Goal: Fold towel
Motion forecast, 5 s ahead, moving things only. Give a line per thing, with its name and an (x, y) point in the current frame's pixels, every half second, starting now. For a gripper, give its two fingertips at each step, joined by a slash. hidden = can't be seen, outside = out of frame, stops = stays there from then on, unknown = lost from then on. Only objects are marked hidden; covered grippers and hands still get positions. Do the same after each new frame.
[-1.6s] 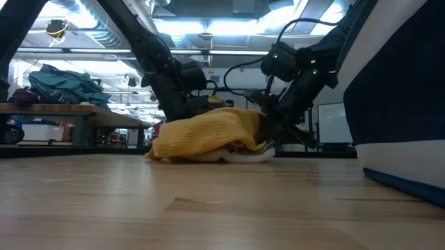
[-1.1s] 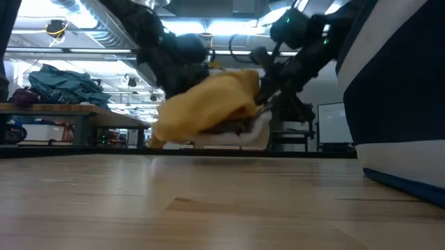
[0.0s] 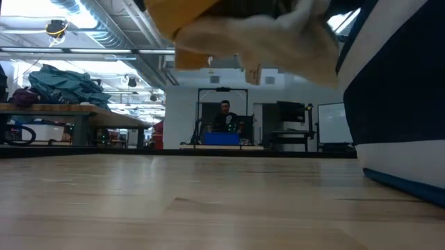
yellow towel: (205, 10) (261, 6) (362, 10) hidden hidden hidden hidden hidden hidden hidden hidden
white towel: (263, 42) (292, 12) hidden hidden hidden hidden hidden hidden hidden hidden hidden
navy and white striped fabric basket: (402, 97) (402, 97) (402, 97) (403, 99) (394, 101) (384, 94) (377, 99) (366, 98) (357, 98) (357, 98) (354, 95)
robot's left gripper: (244, 32)/(244, 29) outside outside outside (423, 61)/(439, 46) (399, 60)/(424, 36) (364, 79)/(380, 66) (317, 110)/(325, 105) (329, 102)/(336, 98) (326, 105)/(333, 100) (313, 112)/(319, 110)
robot's right gripper: (286, 9)/(290, 17) outside outside outside outside outside outside outside outside/(442, 19) outside outside

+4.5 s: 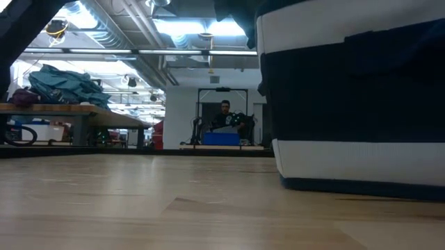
navy and white striped fabric basket: (357, 98) (354, 95) (352, 96) (351, 96) (342, 99) (336, 102) stops
robot's left gripper: (326, 105)/(333, 100) (313, 112)/(319, 110) (312, 40)/(318, 35) (324, 57)/(330, 51) (309, 117)/(315, 116) (298, 91)/(302, 90) outside outside outside (100, 26)/(98, 21) (110, 73)/(109, 68)
robot's right gripper: outside outside (426, 123)/(437, 126) (424, 122)/(434, 126) (421, 120)/(432, 125) (384, 96)/(395, 104) outside outside outside (385, 17)/(373, 34) (381, 23)/(368, 40)

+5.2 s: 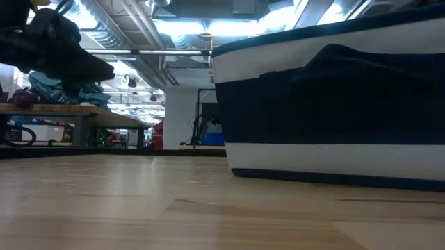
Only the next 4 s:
robot's left gripper: (114, 79)/(113, 74) (115, 79)/(114, 74) (117, 77)/(116, 73) (119, 68)/(118, 64) (116, 79)/(115, 76) stops
robot's right gripper: (378, 31)/(367, 48) (372, 43)/(363, 58) (373, 43)/(363, 60) (389, 36)/(373, 53) (386, 37)/(370, 51) (386, 37)/(370, 51) (382, 39)/(368, 53) (351, 58)/(347, 68) (351, 58)/(346, 68)

